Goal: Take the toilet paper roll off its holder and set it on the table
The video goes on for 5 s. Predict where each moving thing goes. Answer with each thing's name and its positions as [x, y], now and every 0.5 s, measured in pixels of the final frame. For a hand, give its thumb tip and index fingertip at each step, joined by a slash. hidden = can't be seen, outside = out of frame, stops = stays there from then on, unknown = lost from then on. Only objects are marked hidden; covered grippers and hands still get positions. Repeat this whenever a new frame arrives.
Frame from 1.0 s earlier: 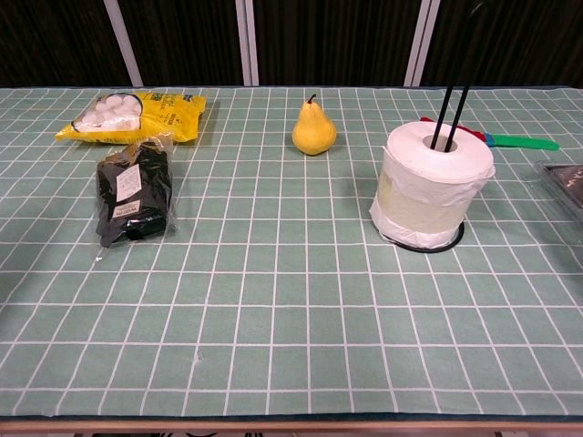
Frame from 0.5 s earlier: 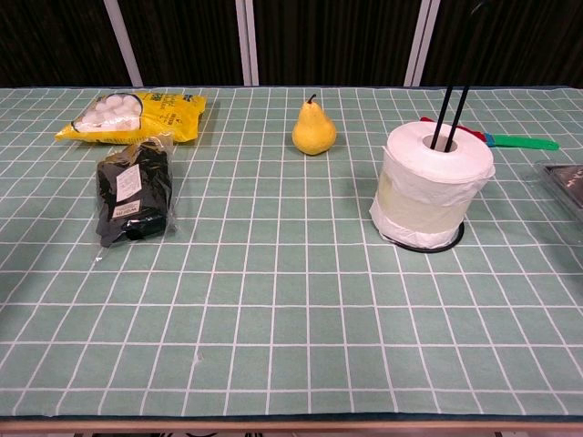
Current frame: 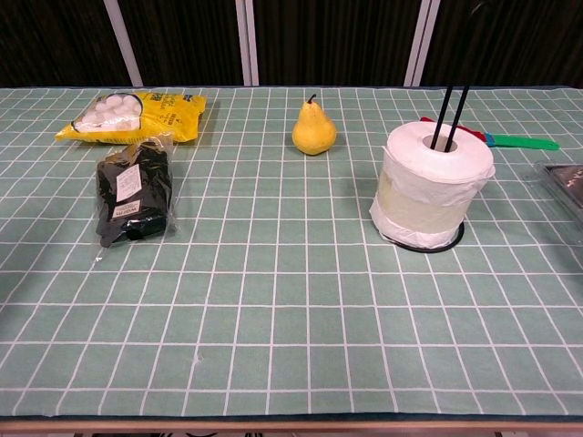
white toilet paper roll: [430, 185] [430, 185] [430, 185] [430, 185] [429, 185] [421, 184] [412, 184] [413, 175] [434, 120] [502, 8] hidden
black wire roll holder: [436, 168] [436, 168] [436, 168] [436, 168] [436, 168] [428, 168] [418, 168] [417, 168] [418, 165] [436, 157] [433, 154]
black five-fingered robot hand: outside outside [547, 233]/[563, 163] [490, 226]/[514, 167] [445, 198]/[479, 139] [409, 196]/[444, 141] [398, 200]/[429, 148] [400, 186]/[429, 138] [423, 132]/[456, 80] outside outside

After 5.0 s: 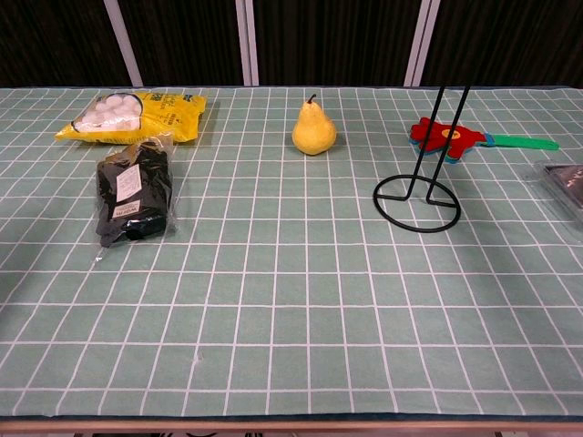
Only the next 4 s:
white toilet paper roll: hidden hidden [554, 123] [487, 191] [445, 215] [442, 242] [441, 248] stops
black five-fingered robot hand: outside outside outside [506, 210]/[526, 142] [451, 238]/[473, 168] [458, 263]/[460, 184] [474, 268]/[453, 177] outside outside

